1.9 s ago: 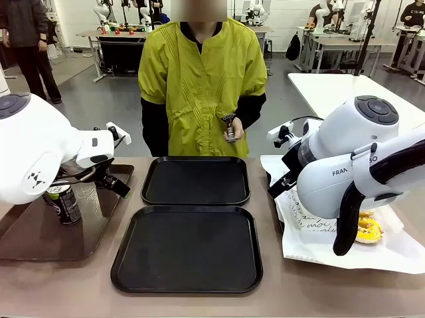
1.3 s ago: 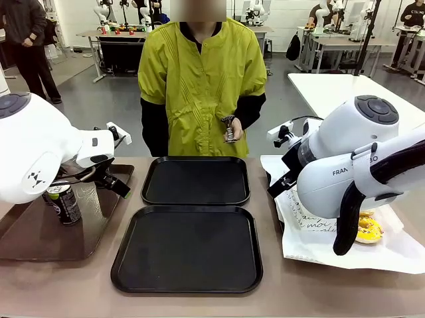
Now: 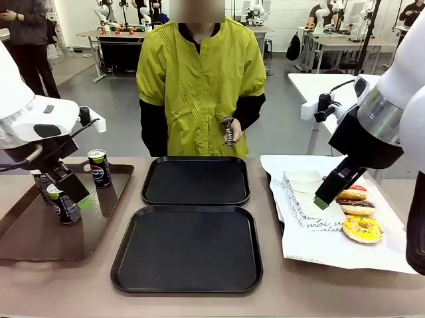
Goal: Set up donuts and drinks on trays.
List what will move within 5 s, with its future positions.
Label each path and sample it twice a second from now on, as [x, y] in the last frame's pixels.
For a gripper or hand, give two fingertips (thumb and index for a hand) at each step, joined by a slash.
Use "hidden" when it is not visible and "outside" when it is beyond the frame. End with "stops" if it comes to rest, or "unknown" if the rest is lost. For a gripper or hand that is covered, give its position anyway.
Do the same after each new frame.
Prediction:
dark berry-glazed donut: [338, 182] [338, 182] [338, 182] [338, 182] [338, 182] [338, 182] [336, 179] [335, 167] [339, 125] [323, 114] [308, 106]
white paper holder with script: [303, 182] [303, 182] [303, 182] [303, 182] [303, 182] [303, 182] [303, 182] [303, 182] [303, 182] [303, 182] [297, 170]
metal tongs: [228, 131] [228, 131] [226, 132] [246, 132] [303, 135] [359, 139] [371, 141] [367, 141] [344, 129] [311, 130] [299, 123]
hand on the left: outside outside outside outside outside outside outside outside [203, 139]/[203, 146] [288, 167]/[284, 175] [282, 164]/[285, 176]
hand on the right: [225, 136]/[233, 133] [224, 136]/[233, 134] [223, 137]/[231, 132] [245, 137]/[251, 132] [301, 136]/[309, 138] [357, 135]/[366, 145] [370, 137]/[378, 149] [365, 137]/[373, 149] [335, 124]/[351, 133] [303, 133]/[312, 133] [291, 128]/[301, 129]
robot's left gripper: [85, 206]/[65, 186] [70, 175]/[56, 178] [2, 128]/[17, 161] outside outside outside outside outside outside [23, 131]/outside [63, 164]/[26, 170]
robot's right gripper: [348, 181]/[321, 203] [369, 172]/[346, 164] [416, 165]/[415, 133] outside outside outside stops

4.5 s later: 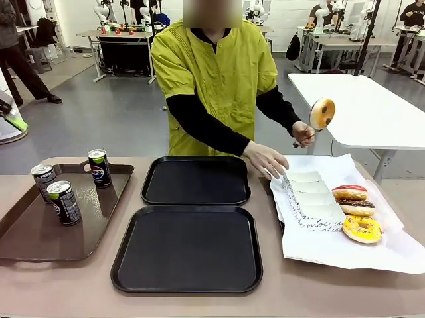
dark berry-glazed donut: [323, 114] [308, 106] [260, 94] [207, 127] [198, 145] [204, 156] [226, 185] stops
white paper holder with script: [303, 182] [297, 170] [226, 147] [198, 148] [198, 155] [203, 164] [224, 190] stops
black and green soda can: [64, 203] [64, 203] [64, 203] [64, 203] [64, 203] [64, 203] [64, 203] [64, 203] [57, 199] [50, 196] [49, 189]
metal tongs: [311, 130] [299, 123] [269, 116] [234, 127] [243, 122] [265, 107] [269, 106] [263, 108] [252, 107] [240, 106] [246, 112]
hand on the left: [288, 167]/[284, 175] [282, 164]/[285, 176] [212, 135]/[212, 144] [186, 135]/[186, 143] [186, 141]/[185, 150] [190, 151]/[191, 160] [209, 179]/[211, 190] [186, 142]/[185, 148] outside outside outside
hand on the right: [303, 133]/[312, 133] [291, 128]/[301, 129] [272, 120]/[276, 125] [248, 120]/[245, 130] [248, 117]/[247, 126] [258, 113]/[264, 119] [263, 109]/[269, 117] [257, 111]/[262, 119] [246, 112]/[251, 119] [235, 114]/[240, 120] [240, 118]/[247, 123]
robot's left gripper: [23, 131]/outside [63, 164]/[26, 170] [72, 181]/[36, 181] [69, 182]/[34, 182] [75, 187]/[41, 186] [77, 195]/[43, 194] [79, 200]/[46, 199] [77, 204]/[55, 204] [71, 205]/[63, 204] [67, 197]/[45, 195] [52, 192]/[27, 190]

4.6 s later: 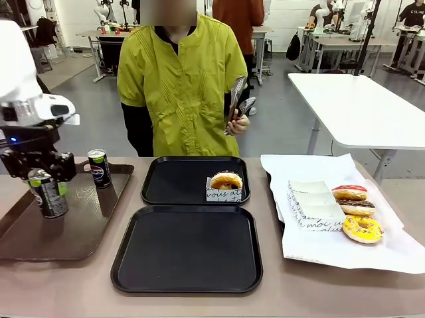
red-glazed donut: [349, 195] [349, 195] [349, 195] [349, 195] [349, 195] [349, 195] [349, 195] [349, 195] [349, 195] [325, 161] [251, 122]
white paper holder with script: [309, 193] [309, 193] [309, 193] [309, 193] [309, 193] [263, 156] [228, 139] [208, 142] [188, 144] [187, 147] [191, 148]
black and green soda can: [48, 195] [50, 188] [80, 172] [127, 166] [49, 183] [19, 194] [37, 190] [76, 179] [115, 167] [139, 164] [146, 162]
metal tongs: [238, 106] [249, 113] [262, 119] [273, 118] [281, 115] [291, 120] [312, 131] [341, 145] [370, 158] [349, 139] [275, 121]
hand on the left: outside outside [170, 155]/[165, 160] [236, 146]/[232, 153] [286, 176]/[283, 184] [250, 150]/[250, 159] [217, 133]/[218, 143] [200, 133]/[198, 143] [183, 133]/[178, 144] stops
hand on the right: [232, 114]/[238, 120] [242, 118]/[249, 124] [255, 123]/[261, 129] [264, 122]/[271, 129] [268, 119]/[277, 125] [279, 121]/[290, 127] [304, 129]/[315, 137] [336, 140]/[346, 151] [368, 151]/[376, 165] [351, 130]/[358, 142] [284, 114]/[285, 123]
robot's left gripper: [61, 194]/[38, 192] [53, 194]/[29, 192] [87, 172]/[65, 169] [141, 165]/[123, 161] [76, 180]/[57, 174] [21, 195]/outside [24, 196]/[2, 191] [77, 178]/[60, 172] [126, 168]/[110, 162] [149, 167]/[134, 162] [157, 165]/[142, 160]

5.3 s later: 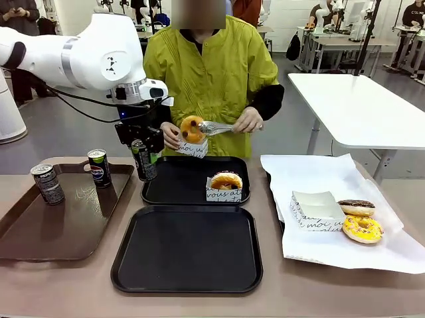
red-glazed donut: [193, 130] [197, 144] [226, 164] stops
white paper holder with script: [192, 146] [198, 152] [226, 170] stops
black and green soda can: [144, 160] [131, 166] [64, 177] [41, 181] [55, 180] [106, 165] [144, 160] [147, 170] [150, 179] stops
metal tongs: [227, 127] [236, 119] [273, 95] [263, 98] [247, 96] [240, 97] [252, 104] [302, 126] [353, 148] [387, 169] [384, 173]
hand on the left: [181, 131]/[180, 142] [186, 139]/[186, 148] [208, 158]/[209, 165] [186, 142]/[184, 148] outside outside outside outside outside outside outside
hand on the right: [239, 122]/[234, 131] [243, 117]/[240, 125] [268, 104]/[275, 108] [258, 107]/[264, 111] [243, 107]/[248, 110] [236, 107]/[241, 111] [249, 111]/[255, 117] [302, 124]/[311, 133] [355, 137]/[368, 150] [383, 163]/[394, 177] [381, 166]/[391, 180]
robot's left gripper: [153, 162]/[138, 158] [150, 169]/[135, 164] [66, 180]/[51, 172] [53, 185]/[38, 177] [55, 186]/[40, 178] [112, 167]/[97, 160] [155, 162]/[141, 157] [160, 176]/[146, 170] [160, 183]/[145, 178] [162, 170]/[141, 163] [127, 173]/[102, 162]

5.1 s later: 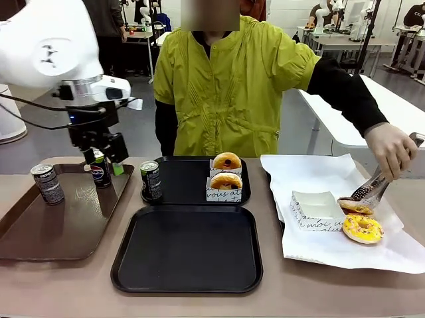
chocolate-glazed donut: [355, 207] [349, 171] [331, 145] [310, 121] [295, 102] [303, 99] [292, 99] [252, 103] [212, 107] [197, 123] [200, 131]
white paper holder with script: [314, 204] [311, 204] [310, 203] [310, 203] [310, 203] [310, 203] [293, 193] [249, 167] [205, 142] [196, 138] [203, 143]
metal tongs: [383, 174] [372, 147] [343, 137] [310, 130] [285, 125] [290, 122] [284, 119] [260, 118] [237, 117] [232, 120] [263, 103]
hand on the left: outside outside outside outside [191, 159]/[184, 163] [257, 180]/[251, 187] [279, 182]/[275, 190] [235, 155]/[233, 164] [191, 129]/[191, 138] [181, 126]/[181, 134] [185, 128]/[186, 139]
hand on the right: [381, 167]/[390, 181] [373, 137]/[385, 144] [341, 129]/[352, 135] [303, 128]/[313, 133] [274, 127]/[282, 130] [277, 125]/[286, 129] [274, 122]/[282, 127] [262, 119]/[264, 125] [249, 115]/[247, 122] [244, 113]/[240, 122] [254, 114]/[260, 113]
robot's left gripper: [119, 174]/[94, 164] [120, 176]/[95, 165] [122, 174]/[97, 164] [95, 138]/[68, 134] [49, 133]/[19, 131] [43, 135]/[14, 134] [45, 138]/[15, 136] [50, 156]/[18, 154] [56, 166]/[24, 165] [61, 169]/[30, 170] [58, 174]/[27, 175]

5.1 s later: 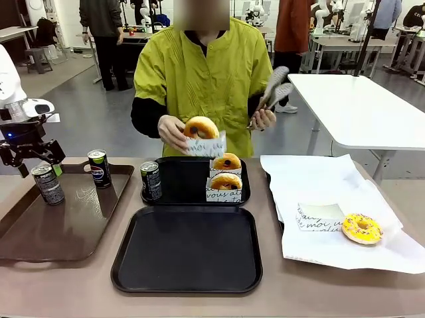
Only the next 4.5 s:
chocolate-glazed donut: [201, 133] [220, 218] [226, 254] [224, 258] stops
white paper holder with script: [205, 144] [221, 226] [226, 260] stops
black and silver soda can: [47, 184] [47, 184] [47, 184] [47, 185] [35, 180] [21, 173] [10, 169] [10, 171] [34, 174] [69, 180]
metal tongs: [270, 99] [282, 101] [281, 104] [272, 109] [264, 110] [257, 110] [252, 110] [260, 111] [272, 111] [276, 110]
hand on the left: [186, 128]/[187, 140] [205, 207]/[201, 224] [203, 204]/[199, 218] [188, 145]/[184, 151] outside outside outside outside [215, 153]/[213, 162] [270, 196]/[264, 204]
hand on the right: [257, 115]/[265, 111] [271, 108]/[280, 112] [271, 108]/[279, 114] [262, 111]/[269, 118] [254, 112]/[261, 119] [247, 113]/[254, 118] [242, 113]/[249, 118] [250, 112]/[257, 119] [261, 112]/[267, 120] [266, 110]/[270, 119]
robot's left gripper: [57, 175]/[27, 176] [59, 180]/[29, 181] [54, 186]/[43, 186] [51, 183]/[48, 183] [57, 184]/[39, 184] [43, 164]/[23, 163] [22, 167]/[2, 164] [23, 168]/[3, 165] [36, 170]/[17, 166] [105, 189]/[90, 182]

